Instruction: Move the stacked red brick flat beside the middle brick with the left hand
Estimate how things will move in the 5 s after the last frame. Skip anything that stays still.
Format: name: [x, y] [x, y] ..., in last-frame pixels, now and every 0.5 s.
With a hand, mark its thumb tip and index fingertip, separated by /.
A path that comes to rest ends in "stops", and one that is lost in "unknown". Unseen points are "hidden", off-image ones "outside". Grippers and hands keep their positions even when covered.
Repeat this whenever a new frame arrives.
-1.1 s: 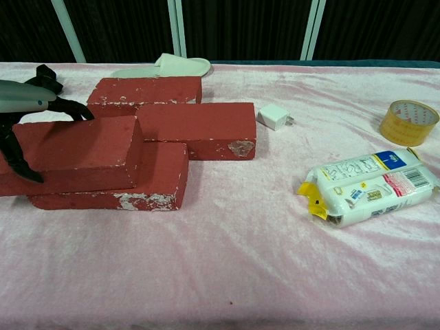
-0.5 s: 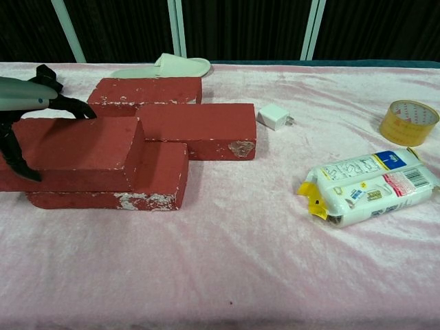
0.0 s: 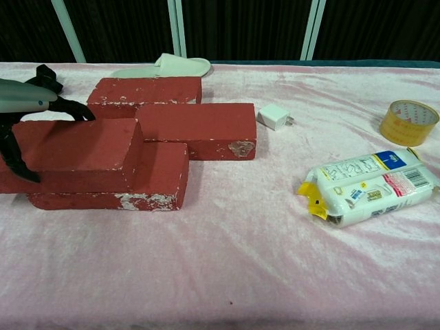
red brick: [62, 155] [60, 126] [48, 75] [49, 82] [49, 97] [54, 108] [57, 113] [59, 116] [60, 118] [62, 119] [65, 122]
left robot hand: [38, 181]/[94, 120] [41, 152]/[92, 91] [23, 94]/[71, 44] [27, 101]/[74, 54] [30, 115]/[77, 70] [37, 125]/[84, 81] [42, 130]/[88, 86] [44, 133]/[90, 90] [47, 135]/[92, 91] [51, 136]/[94, 93] [55, 138]/[98, 95]

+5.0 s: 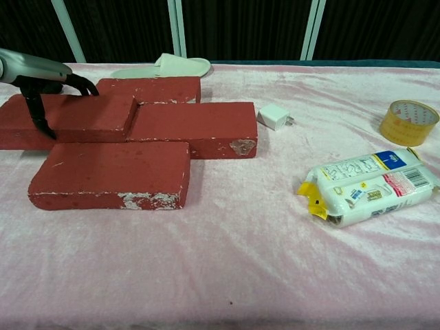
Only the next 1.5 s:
red brick: [65, 122] [68, 131] stops
left robot hand: [55, 138]/[98, 95] [56, 140]/[98, 95] [52, 131]/[93, 82] outside

